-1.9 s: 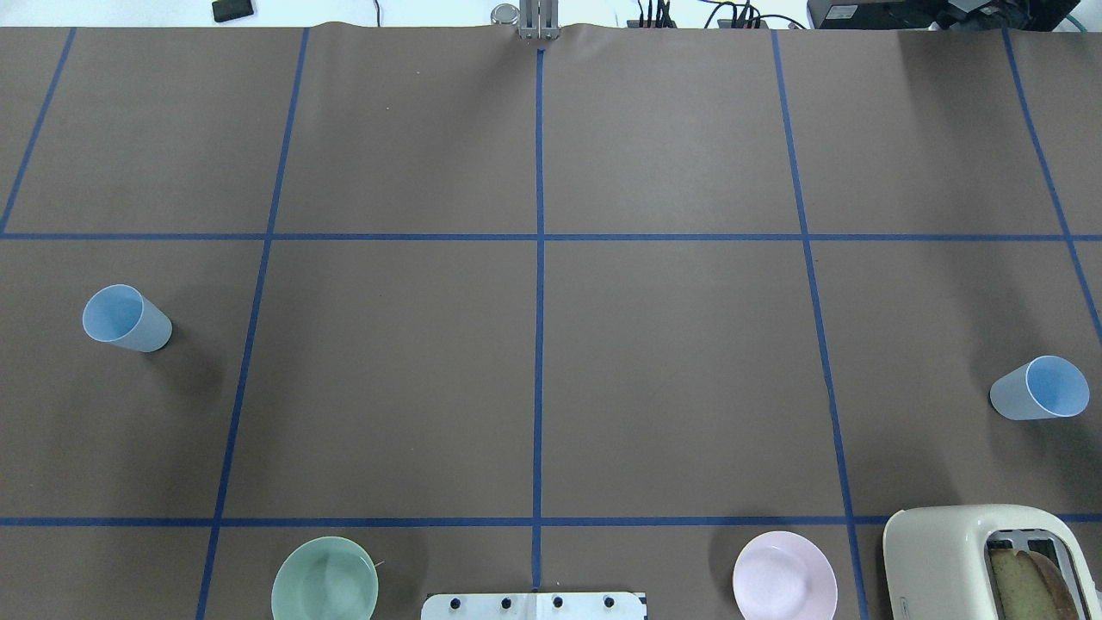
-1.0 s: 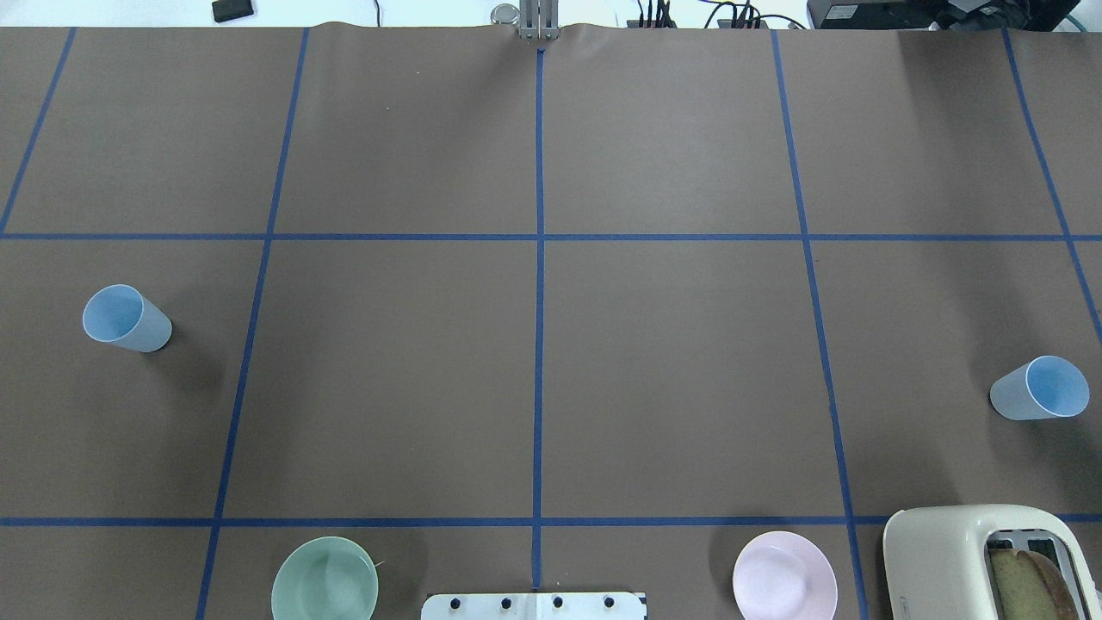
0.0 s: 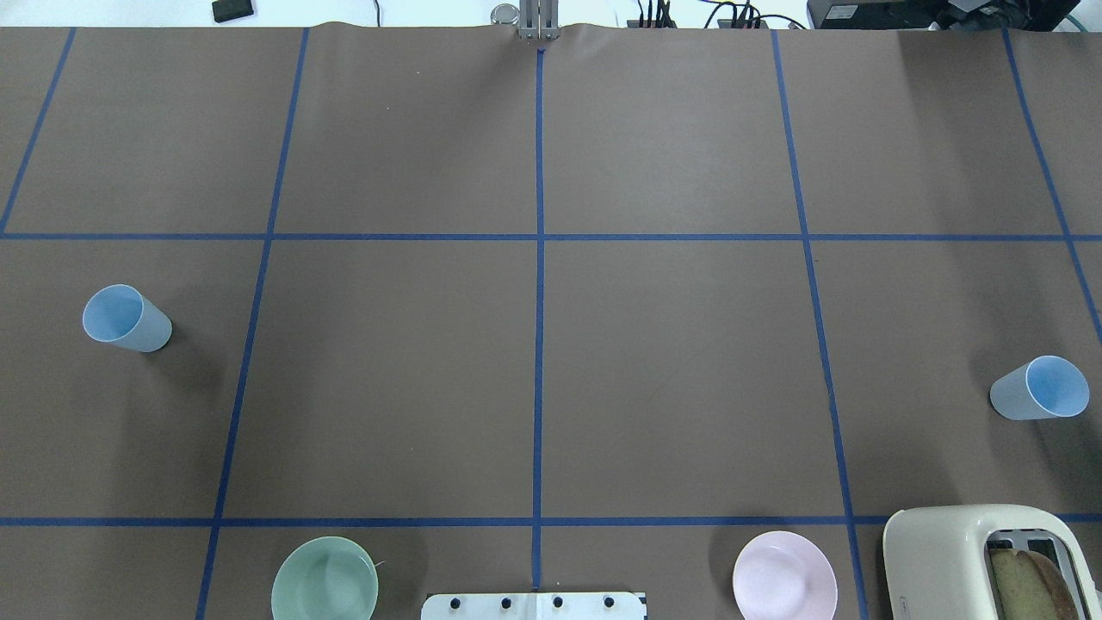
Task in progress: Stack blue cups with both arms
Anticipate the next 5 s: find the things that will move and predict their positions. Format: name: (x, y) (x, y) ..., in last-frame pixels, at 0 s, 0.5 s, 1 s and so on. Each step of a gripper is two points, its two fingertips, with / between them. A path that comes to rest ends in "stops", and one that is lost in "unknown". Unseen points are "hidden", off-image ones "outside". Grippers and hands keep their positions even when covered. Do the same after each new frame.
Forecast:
robot's left gripper: outside outside/(24, 283) outside/(61, 292) (14, 283)/(79, 277) (25, 282)/(89, 277) (48, 299)/(107, 295) (59, 306)/(112, 302) (59, 307)/(111, 303) (62, 309)/(110, 305) (71, 316)/(115, 313) (89, 316)/(109, 315)
robot's right gripper: outside outside outside (1088, 365)/outside (1061, 367)/outside (1050, 371)/(1096, 348) (1042, 378)/(1086, 353) (1037, 384)/(1072, 363) (1034, 387)/(1070, 365) (1036, 387)/(1070, 365) (1041, 383)/(1059, 370)

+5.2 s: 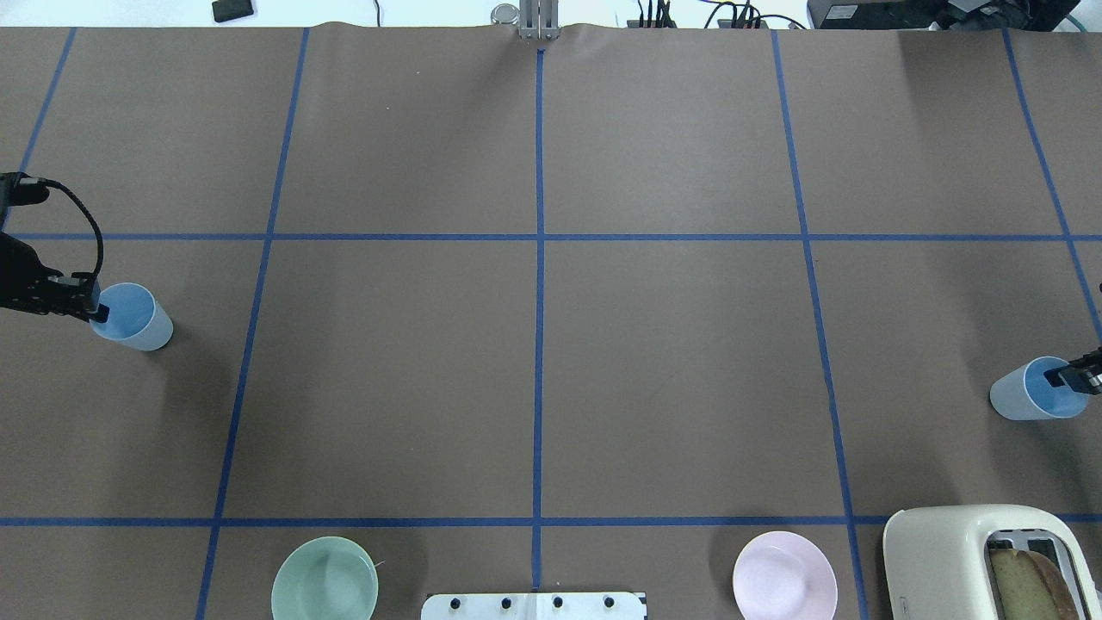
light blue cup: (131, 317) (132, 315) (138, 311) (177, 277) (229, 241) (317, 229) (405, 238) (452, 258) (499, 278) (524, 294) (531, 306)
light blue cup: (1040, 389) (1037, 386) (1038, 381) (1041, 348) (1038, 306) (1003, 251) (950, 208) (875, 205) (799, 203) (752, 203) (730, 206)
robot's left gripper: (92, 315)/(108, 314) (97, 316)/(105, 315) (104, 311)/(106, 311) (134, 287)/(136, 286) (190, 243)/(192, 243) (284, 237)/(286, 236) (384, 242)/(385, 241) (449, 248)/(451, 247) (483, 276)/(485, 276) (498, 301)/(499, 301) (504, 311)/(506, 311)
robot's right gripper: (1046, 379)/(1058, 372) (1052, 374)/(1058, 371) (1057, 370)/(1058, 369) (1058, 353)/(1059, 352) (1063, 295)/(1065, 294) (1025, 236)/(1026, 235) (978, 182)/(980, 181) (891, 173)/(893, 173) (814, 187)/(817, 186) (774, 194)/(777, 194) (752, 196)/(755, 195)

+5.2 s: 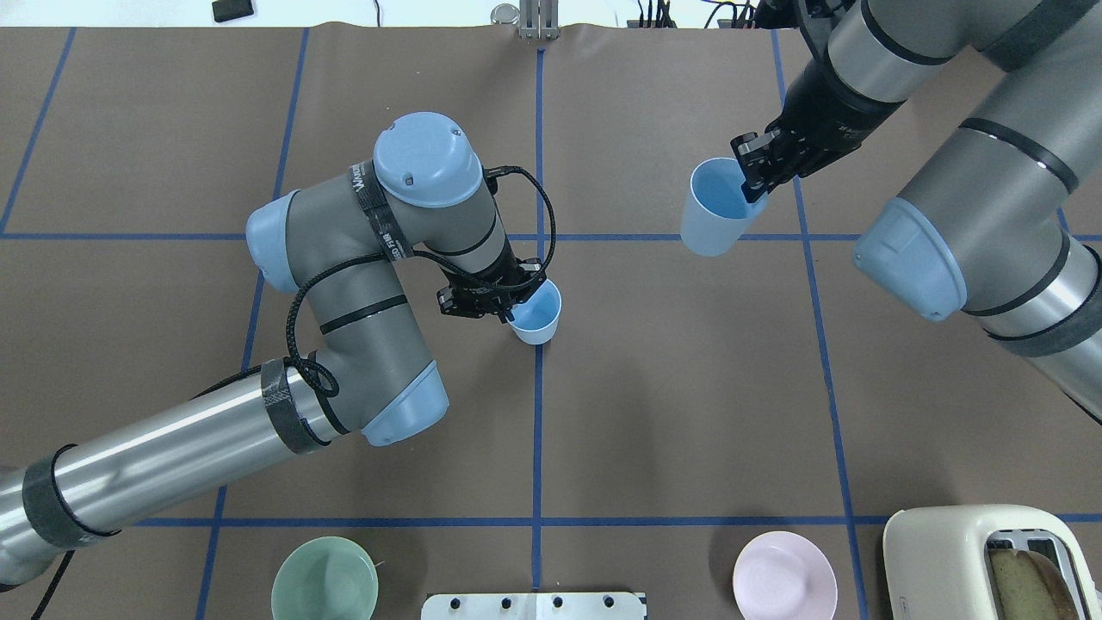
light blue cup: (721, 207) (699, 212) (675, 218) (634, 233) (593, 250) (553, 270) (534, 283) (532, 292) (529, 300) stops
robot's left gripper: (505, 314)/(506, 313) (504, 318)/(508, 316) (494, 315)/(525, 305) (452, 300)/(512, 282) (372, 268)/(438, 259) (293, 247)/(359, 245) (281, 244)/(347, 242) stops
robot's right gripper: (747, 196)/(749, 196) (724, 201)/(727, 201) (698, 209)/(701, 208) (658, 224)/(660, 223) (614, 238)/(616, 238) (574, 257)/(576, 256) (560, 276)/(562, 275) (560, 276)/(562, 275) (557, 284)/(560, 283) stops

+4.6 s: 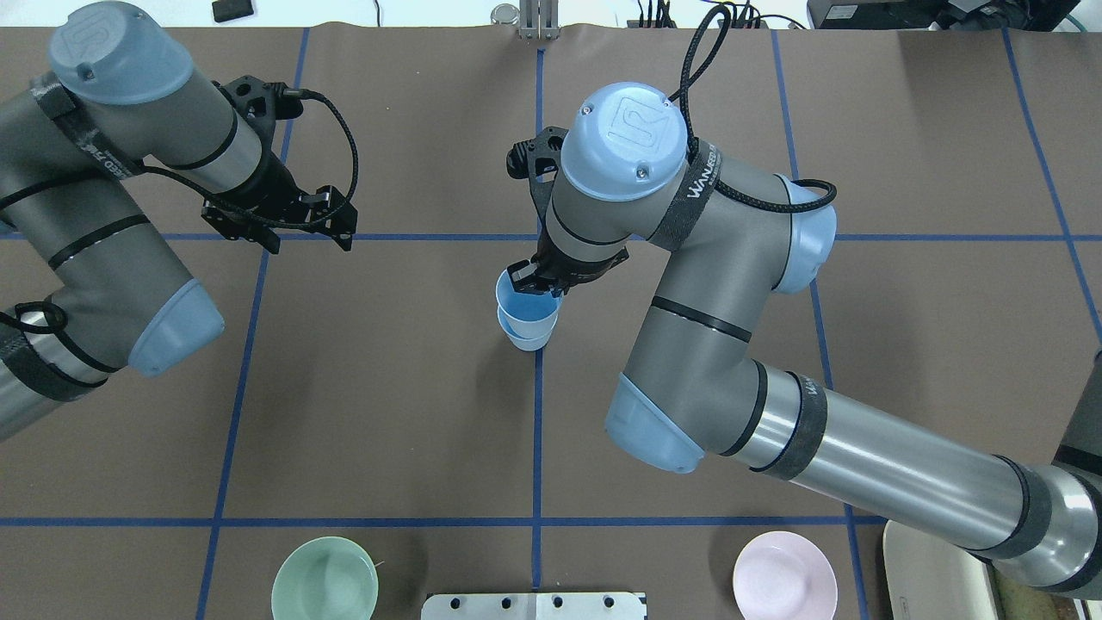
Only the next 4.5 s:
robot's left gripper: (280, 245)/(346, 243) (280, 245)/(346, 243) (280, 245)/(346, 243) (268, 234)/(336, 231) (215, 193)/(285, 195) (66, 139)/(136, 152) outside outside outside outside
robot's right gripper: (555, 288)/(557, 287) (554, 288)/(556, 287) (538, 291)/(567, 281) (537, 263)/(606, 245) (641, 154)/(712, 145) (804, 88)/(875, 76) (942, 90)/(1012, 77) outside outside outside

